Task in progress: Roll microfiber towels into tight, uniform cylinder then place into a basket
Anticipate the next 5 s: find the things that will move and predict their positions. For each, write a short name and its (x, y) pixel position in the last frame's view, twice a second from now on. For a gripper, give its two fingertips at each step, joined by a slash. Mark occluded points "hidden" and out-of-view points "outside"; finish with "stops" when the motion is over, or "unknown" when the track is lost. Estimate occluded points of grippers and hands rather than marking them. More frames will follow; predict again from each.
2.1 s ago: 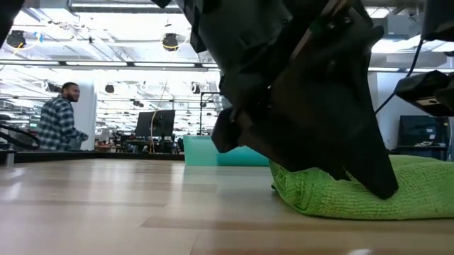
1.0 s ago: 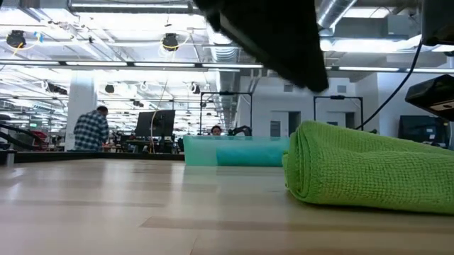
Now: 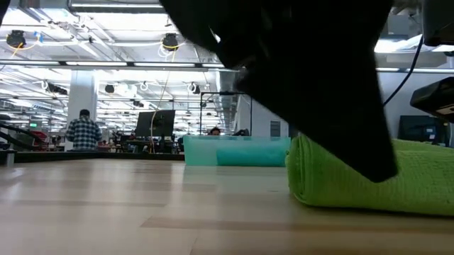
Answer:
green microfiber towel: (401, 176) (401, 186) (415, 188) (420, 191) (422, 199) (422, 200) (425, 178) (429, 145) (429, 145) (429, 190) (426, 210)
robot's left gripper: (354, 151)/(385, 178) (317, 183)/(325, 215) (321, 216)/(330, 226) (385, 146)/(406, 127) (325, 188)/(336, 179) (309, 219)/(355, 190) (301, 171)/(336, 132) (410, 2)/outside outside (424, 150)/outside (339, 239)/(376, 230)

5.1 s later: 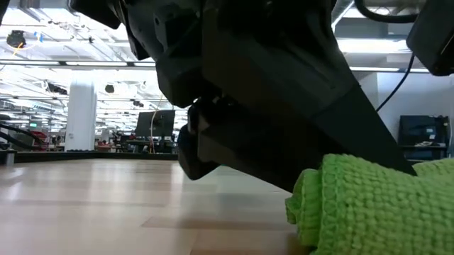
green microfiber towel: (426, 214) (426, 212) (422, 208) (422, 205) (422, 204) (419, 199) (419, 196) (419, 196) (419, 197) (419, 201) (419, 204)
robot's left gripper: (338, 242)/(375, 232) (331, 247)/(370, 233) (332, 236)/(370, 222) (331, 230)/(365, 218) (331, 229)/(365, 218) (329, 228)/(363, 217) (330, 228)/(362, 218) (330, 229)/(362, 218) (330, 229)/(361, 218) (330, 233)/(362, 223) (335, 232)/(368, 221)
robot's right gripper: outside outside outside outside outside outside outside outside outside/(446, 105) outside outside

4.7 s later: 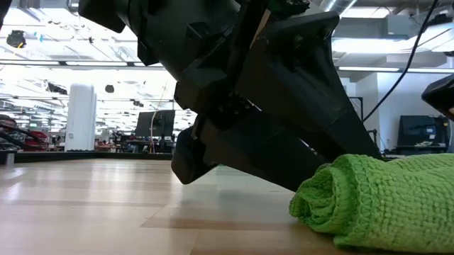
green microfiber towel: (419, 202) (419, 204) (419, 200) (419, 189) (418, 185) (411, 195) (394, 192) (372, 185) (365, 180) (364, 179) (362, 177)
robot's left gripper: (330, 234)/(362, 224) (338, 230)/(369, 221) (340, 213)/(404, 182) (371, 35)/outside outside (408, 189)/outside (340, 233)/(423, 196) (297, 228)/(333, 221) (295, 219)/(314, 217) (299, 217)/(318, 216) (301, 189)/(317, 184)
robot's right gripper: outside outside outside outside outside outside outside (406, 217)/(389, 208) (386, 210)/(373, 201) (391, 211)/(377, 201) (392, 212)/(378, 202)

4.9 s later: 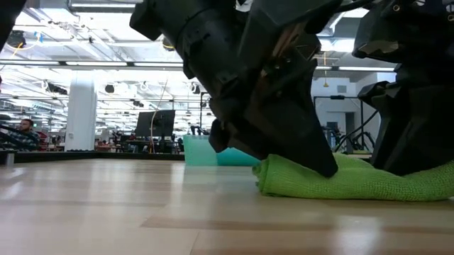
robot's left gripper: (301, 195)/(318, 192) (265, 166)/(277, 161) (259, 75)/(269, 66) (269, 109)/(286, 102) (259, 109)/(278, 92) (219, 140)/(240, 125) (255, 141)/(280, 111) (266, 188)/(296, 162) (271, 185)/(289, 171) (279, 179)/(282, 176) (277, 180)/(279, 179)
robot's right gripper: (392, 212)/(378, 202) (391, 212)/(377, 203) (391, 212)/(377, 203) (391, 212)/(377, 203) (391, 212)/(377, 203) (396, 214)/(382, 203) (396, 213)/(381, 203) (392, 213)/(378, 203) (392, 213)/(378, 203) (391, 210)/(378, 201) (394, 201)/(371, 187)

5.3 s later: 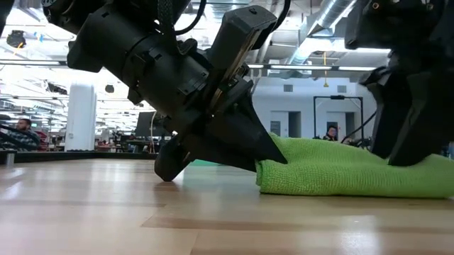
green microfiber towel: (358, 170) (357, 166) (357, 166) (357, 166) (358, 167) (359, 168) (359, 169) (354, 165) (323, 140) (275, 110) (254, 107)
robot's left gripper: (276, 181)/(278, 180) (275, 182)/(277, 181) (275, 182)/(277, 181) (275, 182)/(277, 181) (276, 182)/(278, 180) (276, 181)/(278, 180) (276, 181)/(278, 180) (278, 181)/(280, 180) (273, 146)/(275, 145) (246, 113)/(246, 113) (232, 112)/(233, 111)
robot's right gripper: (402, 181)/(378, 169) (410, 109)/(398, 108) outside/(451, 141) (444, 120)/(441, 153) (424, 154)/(440, 187) (403, 169)/(422, 204) (404, 179)/(409, 201) (407, 189)/(406, 193) (364, 139)/(363, 140) (301, 103)/(302, 104) (276, 96)/(276, 96)

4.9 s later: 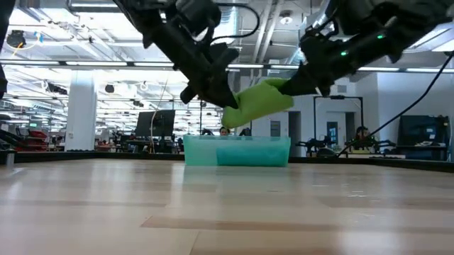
green microfiber towel: (257, 103) (243, 123) (241, 142) (243, 149) (247, 151) stops
robot's left gripper: (236, 110)/(237, 109) (224, 123)/(225, 122) (224, 140)/(224, 140) (225, 148)/(225, 148) (223, 149)/(226, 149) (226, 142)/(232, 141) (226, 135)/(231, 135) (224, 126)/(229, 125) (219, 127)/(224, 126) (231, 131)/(234, 129) (234, 145)/(236, 144)
robot's right gripper: (279, 97)/(280, 98) (261, 119)/(262, 119) (263, 146)/(263, 146) (270, 149)/(270, 149) (271, 151)/(272, 150) (272, 148)/(274, 148) (274, 145)/(279, 144) (259, 125)/(262, 130) (255, 143)/(260, 146) (258, 138)/(263, 140) (260, 143)/(262, 145)

